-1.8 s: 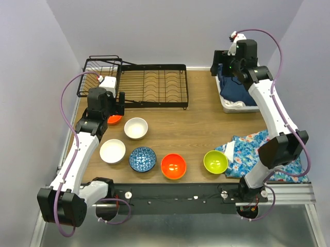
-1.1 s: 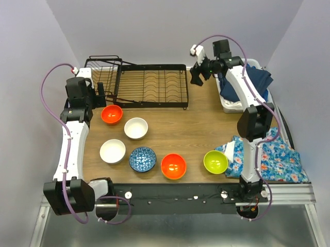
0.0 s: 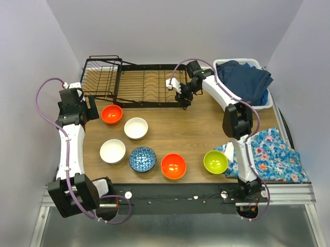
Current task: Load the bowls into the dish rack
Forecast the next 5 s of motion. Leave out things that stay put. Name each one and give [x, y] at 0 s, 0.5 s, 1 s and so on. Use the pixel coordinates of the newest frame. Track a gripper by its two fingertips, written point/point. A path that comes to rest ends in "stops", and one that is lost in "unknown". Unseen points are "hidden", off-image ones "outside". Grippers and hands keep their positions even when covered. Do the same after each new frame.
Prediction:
black wire dish rack: [135, 84] [138, 86] [143, 87] [152, 89] [153, 92] [163, 96] [166, 97] [166, 97] [166, 97] [167, 98] [168, 99]
robot's left gripper: [75, 118]/[93, 114] [77, 123]/[95, 118] [79, 126]/[97, 122] [86, 126]/[102, 122] [90, 109]/[104, 106] [94, 106]/[109, 103] [100, 105]/[114, 103] [100, 104]/[115, 102] [102, 102]/[116, 100] [113, 96]/[126, 95] [116, 92]/[129, 91]
robot's right gripper: [178, 107]/[178, 99] [178, 111]/[178, 111] [181, 117]/[181, 117] [185, 122]/[185, 122] [180, 127]/[180, 127] [187, 137]/[190, 135] [184, 114]/[191, 108] [199, 91]/[206, 86] [202, 95]/[209, 90] [206, 101]/[209, 99] [207, 108]/[210, 106]

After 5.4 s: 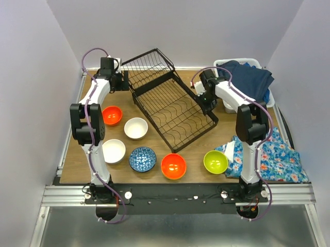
black wire dish rack: [169, 100] [173, 101] [178, 100] [182, 98] stops
robot's left gripper: [115, 89]/[128, 89] [124, 82]/[138, 83] [130, 76]/[144, 78] [138, 71]/[152, 74] [143, 73]/[157, 76] [145, 84]/[159, 88] [127, 93]/[143, 98] [144, 127]/[151, 141] [178, 137]/[178, 154] [147, 117]/[153, 127] [133, 126]/[139, 132]
robot's right gripper: [203, 115]/[206, 113] [206, 122]/[206, 122] [208, 125]/[208, 125] [211, 127]/[211, 127] [212, 127]/[212, 127] [213, 127]/[213, 126] [211, 113]/[220, 110] [224, 124]/[235, 120] [250, 98]/[266, 100] [253, 98]/[266, 104] [251, 103]/[263, 109]

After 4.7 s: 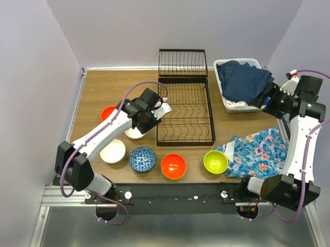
beige bowl with white interior: [136, 128] [136, 128] [136, 128] [135, 125] [137, 114] [185, 108] [203, 102] [205, 99] [208, 99] [206, 102] [206, 102]
robot's left gripper: [140, 123]/[145, 130] [137, 127]/[143, 132] [144, 134]/[148, 138] [144, 134]/[144, 134] [147, 119]/[147, 119] [187, 111]/[187, 111] [203, 101]/[203, 101] [202, 98]/[202, 98] [204, 95]/[204, 95] [204, 98]/[204, 98] [203, 98]/[203, 98]
robot's right gripper: [250, 103]/[263, 109] [252, 103]/[265, 109] [251, 106]/[264, 112] [250, 109]/[262, 115] [249, 111]/[262, 116] [252, 113]/[266, 119] [257, 116]/[271, 121] [262, 118]/[278, 123] stops

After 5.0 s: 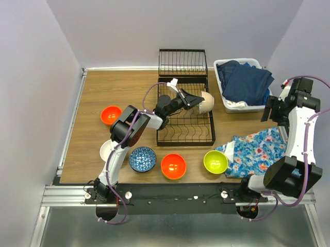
beige bowl with white interior: [206, 102] [205, 105] [205, 105] [205, 106] [204, 105] [200, 106] stops
robot's left gripper: [203, 98]/[203, 98] [201, 100]/[201, 100] [202, 99]/[202, 99] [199, 101]/[199, 101] [198, 100]/[198, 100] [195, 101]/[195, 101] [190, 104]/[191, 101] [181, 103]/[186, 101] [123, 121]/[129, 128] [112, 152]/[115, 161] [114, 159]/[116, 166]
robot's right gripper: [262, 120]/[278, 124] [262, 120]/[277, 124] [263, 120]/[278, 124] [263, 119]/[278, 123] [263, 119]/[278, 123] [263, 120]/[278, 123] [261, 118]/[276, 122] [258, 115]/[272, 120] [257, 111]/[271, 114] [255, 110]/[269, 113] [255, 110]/[268, 113]

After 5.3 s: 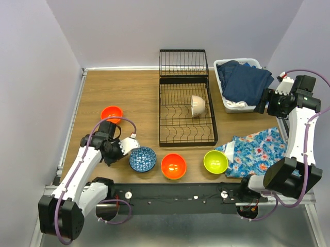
white bowl: hidden [132, 120] [165, 102] [180, 100] [186, 105] [189, 105] [189, 104] [187, 105] stops
robot's left gripper: [116, 161]/[116, 161] [133, 126]/[133, 126] [170, 102]/[170, 102] [178, 97]/[178, 97] [184, 104]/[184, 104] [186, 100]/[186, 100] [187, 99]/[187, 99] [185, 101]/[185, 101] [182, 106]/[183, 106] [171, 105]/[174, 106] [137, 120]/[141, 127]
robot's right gripper: [255, 110]/[268, 113] [255, 110]/[268, 112] [259, 106]/[274, 109] [263, 112]/[278, 115] [267, 114]/[283, 117] [268, 116]/[285, 118] [268, 118]/[285, 120] [268, 119]/[284, 121] [265, 120]/[281, 122] [261, 118]/[276, 121] [258, 114]/[272, 116]

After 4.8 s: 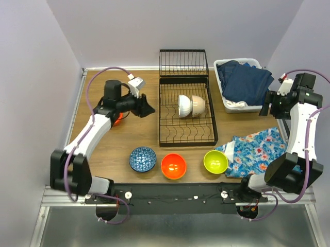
robot's left gripper: [150, 107]/[155, 111] [138, 139]/[137, 149] [142, 167]/[138, 175] [143, 172]/[139, 180] [144, 167]/[142, 176] [145, 173]/[142, 178] [146, 172]/[143, 178] [146, 168]/[142, 182] [145, 173]/[143, 180] [144, 177]/[142, 181] [143, 178]/[143, 178]
robot's right gripper: [260, 114]/[275, 117] [254, 120]/[267, 120] [253, 120]/[267, 119] [251, 123]/[265, 122] [249, 124]/[263, 124] [249, 123]/[262, 123] [249, 123]/[262, 123] [248, 124]/[261, 124] [247, 123]/[260, 123] [247, 123]/[259, 124] [246, 125]/[258, 126]

